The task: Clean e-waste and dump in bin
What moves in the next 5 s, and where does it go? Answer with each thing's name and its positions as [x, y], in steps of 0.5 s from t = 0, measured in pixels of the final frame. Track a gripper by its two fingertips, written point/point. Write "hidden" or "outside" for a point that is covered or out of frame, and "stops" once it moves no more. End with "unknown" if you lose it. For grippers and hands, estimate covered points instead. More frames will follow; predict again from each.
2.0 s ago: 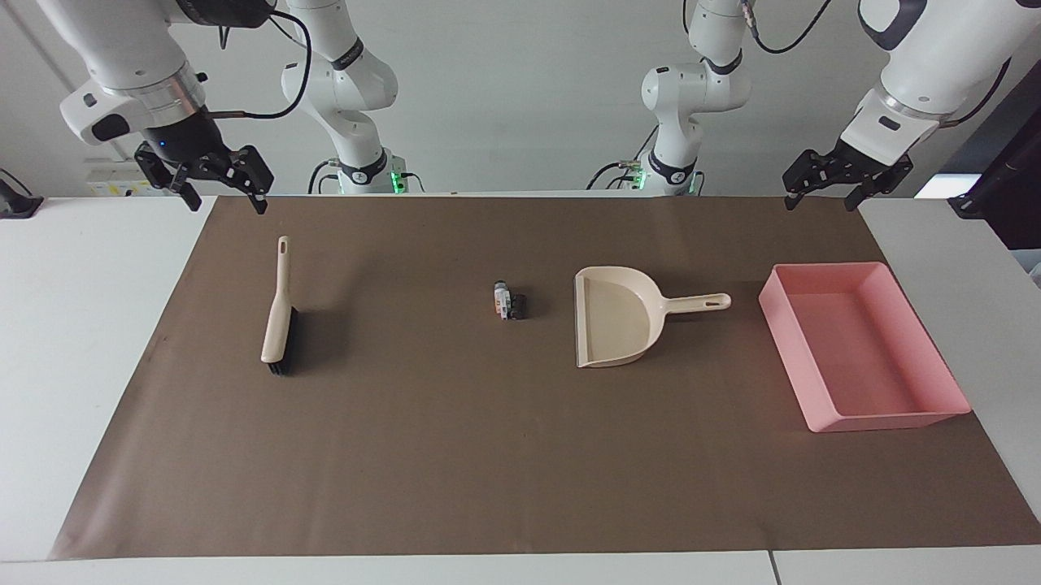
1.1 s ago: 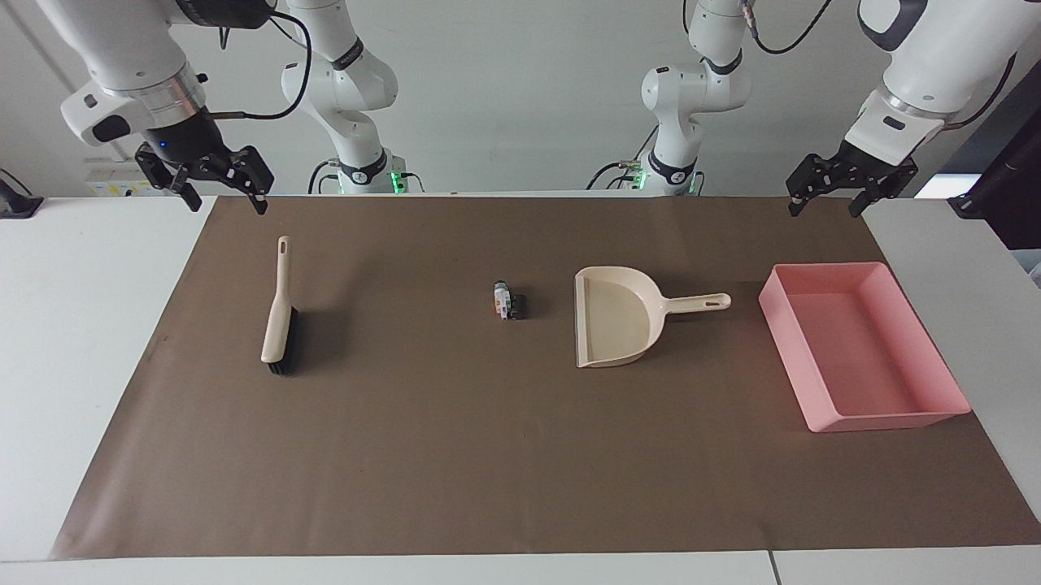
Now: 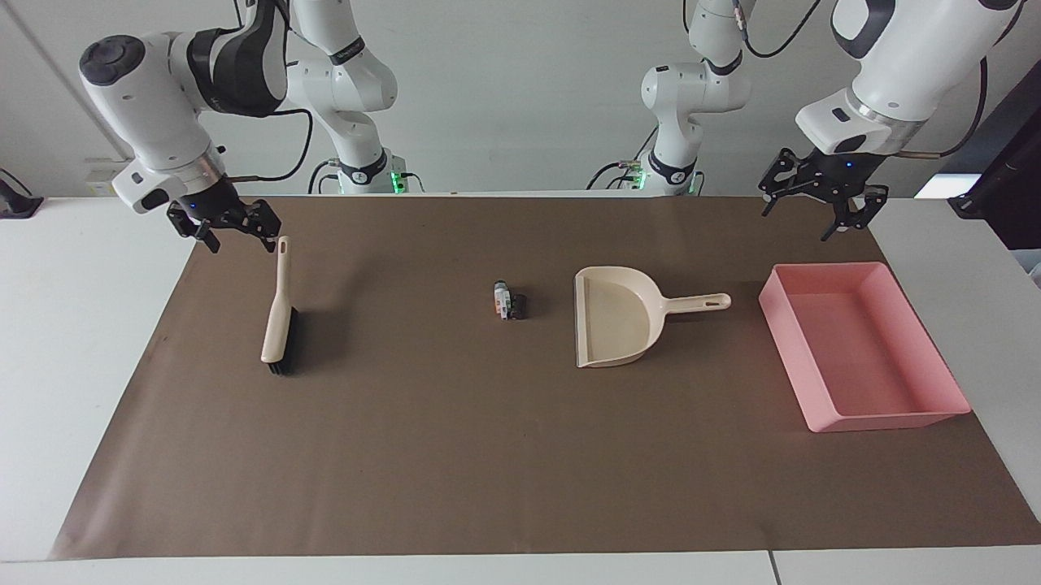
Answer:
beige hand brush: [280, 312] [280, 312] [280, 312] [280, 312] [281, 312] [279, 314] [294, 298] [371, 268] [435, 269] [469, 273] [514, 272]
beige dustpan: [628, 315] [628, 315] [628, 315] [628, 315] [628, 315] [630, 322] [634, 320] [607, 317] [594, 313] [588, 308] [586, 306]
white and orange electronic part: [503, 299] [503, 299] [503, 299] [503, 299] [503, 299] [503, 299] [503, 299] [503, 299] [503, 299] [509, 298] [539, 294]
small black electronic part: [517, 305] [517, 305] [517, 305] [517, 305] [517, 305] [517, 305] [517, 305] [517, 305] [517, 305] [525, 305] [561, 304]
robot's left gripper: [771, 211]/[826, 233] [734, 227]/[771, 263] [691, 267]/[715, 301] [693, 284]/[708, 314] [676, 294]/[687, 322] [682, 303]/[687, 316] [689, 293]/[695, 305] [660, 293]/[663, 307] [648, 288]/[650, 302] [642, 285]/[644, 299] [639, 284]/[640, 297]
robot's right gripper: [216, 248]/[268, 248] [240, 277]/[286, 273] [251, 283]/[295, 278] [259, 282]/[299, 278] [277, 283]/[289, 282] [279, 285]/[291, 284] [296, 264]/[309, 264] [371, 234]/[383, 234] [432, 238]/[444, 238] [453, 243]/[464, 242] [488, 249]/[498, 247]

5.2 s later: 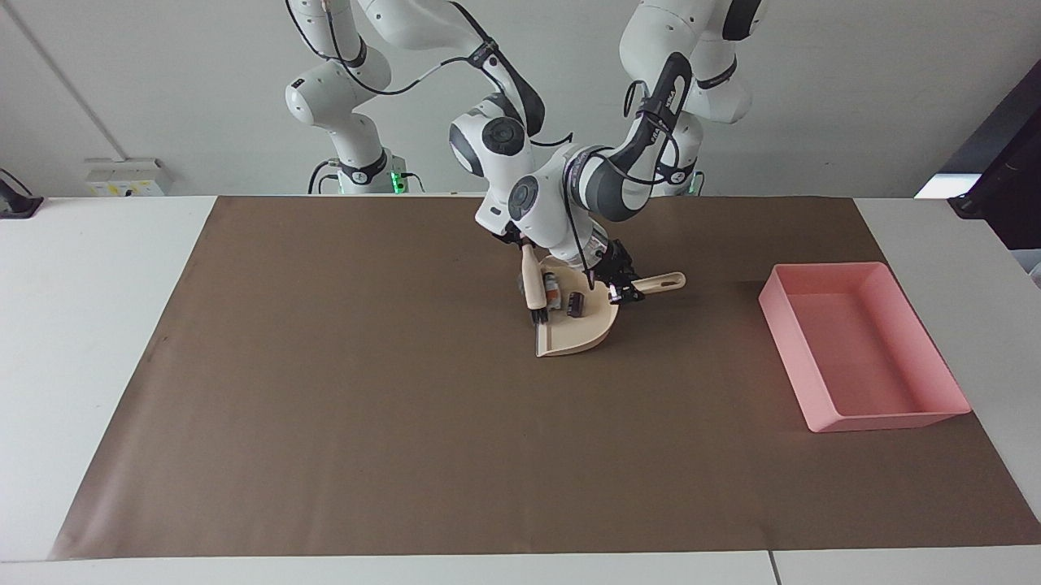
beige hand brush: [534, 271] [554, 262] [525, 250] [421, 251] [311, 284] [276, 303] [276, 309] stops
beige dustpan: [586, 305] [581, 307] [582, 311] [609, 303] [665, 303] [741, 300] [834, 285] [911, 273] [941, 279] [954, 302] [968, 301]
white and orange electronic part: [551, 292] [579, 292] [580, 295] [606, 289] [661, 287] [733, 284] [821, 269] [897, 257] [931, 260] [885, 303] [833, 335]
small black electronic part: [576, 304] [596, 316] [591, 321] [628, 319] [684, 319] [763, 317] [857, 302] [936, 288] [967, 289] [860, 333] hidden
robot's left gripper: [639, 284]/[640, 298] [633, 292]/[634, 305] [631, 299]/[633, 312] [666, 291]/[668, 305] [723, 290]/[726, 305] [801, 288]/[809, 303] [889, 260]/[900, 275] [982, 247]/[996, 261] [1014, 248]/[1026, 263] outside outside
robot's right gripper: [522, 248]/[532, 246] [552, 239]/[562, 236] [523, 222]/[534, 220] [418, 219]/[431, 218] [286, 248]/[299, 247] [279, 279]/[291, 278] [274, 277]/[286, 276] [276, 282]/[288, 281] [278, 284]/[290, 284] [278, 285]/[292, 284] [262, 284]/[307, 282]

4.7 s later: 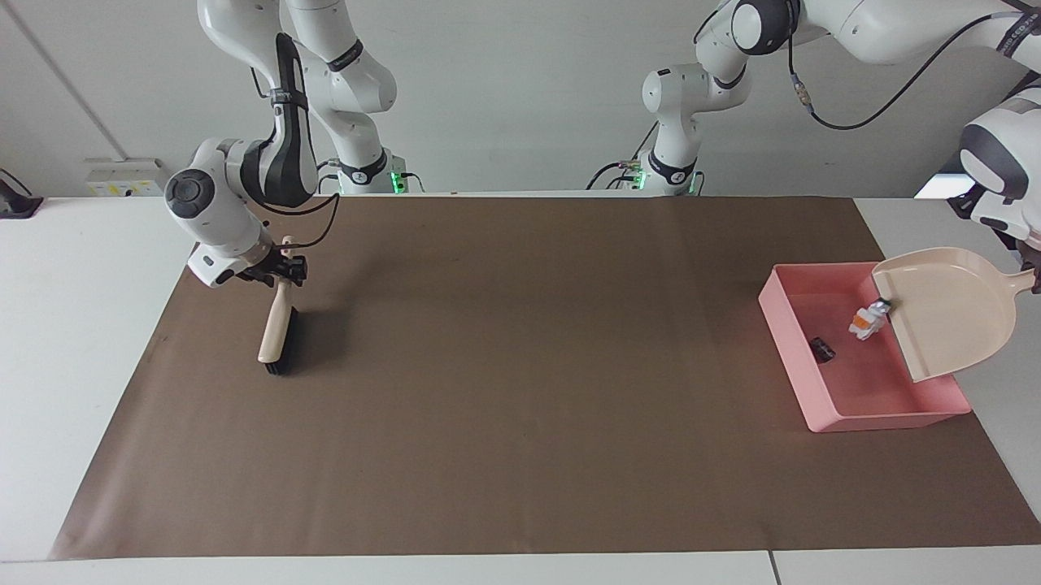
beige dustpan: [958, 310] [973, 297] [986, 267] [881, 276] [742, 289] [660, 305] [627, 317] stops
white and orange electronic part: [869, 318] [815, 344] stops
robot's left gripper: [1035, 268]/outside outside outside [965, 228]/[976, 244] [809, 259]/[814, 275] [703, 286]/[705, 300] [678, 301]/[680, 315] [672, 308]/[674, 322] [676, 308]/[678, 322] [679, 307]/[681, 321] [689, 281]/[697, 313]
robot's right gripper: [273, 284]/[298, 283] [258, 285]/[305, 283] [228, 263]/[285, 266] [185, 191]/[246, 200] [196, 198]/[255, 205] stops

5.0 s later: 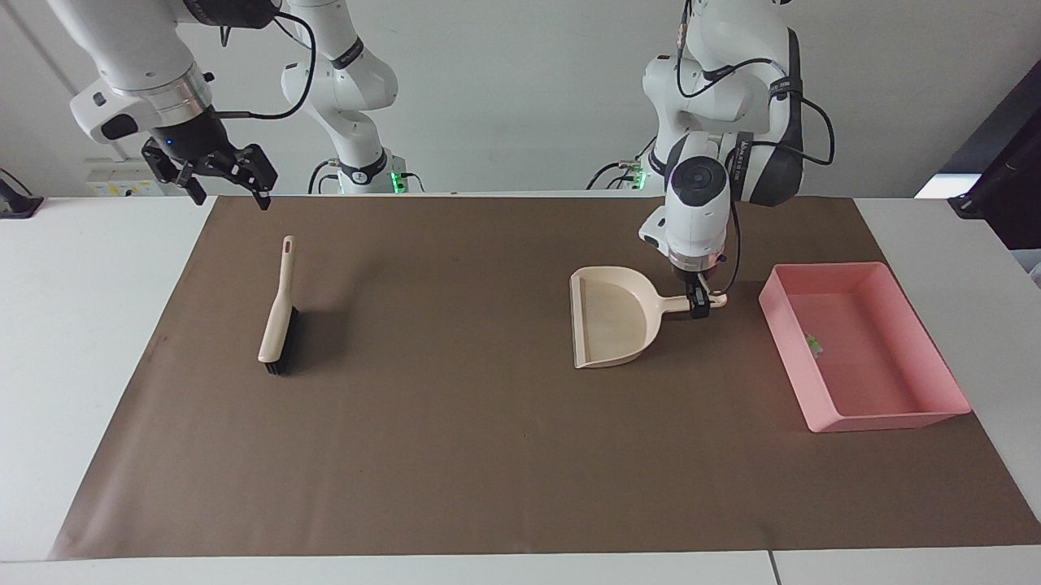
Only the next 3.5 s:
robot's left gripper: [689, 281]/[697, 312] [707, 276]/[745, 302] [756, 287]/[807, 293] [829, 235]/[881, 234] [837, 205]/[888, 203] [818, 198]/[870, 197] stops

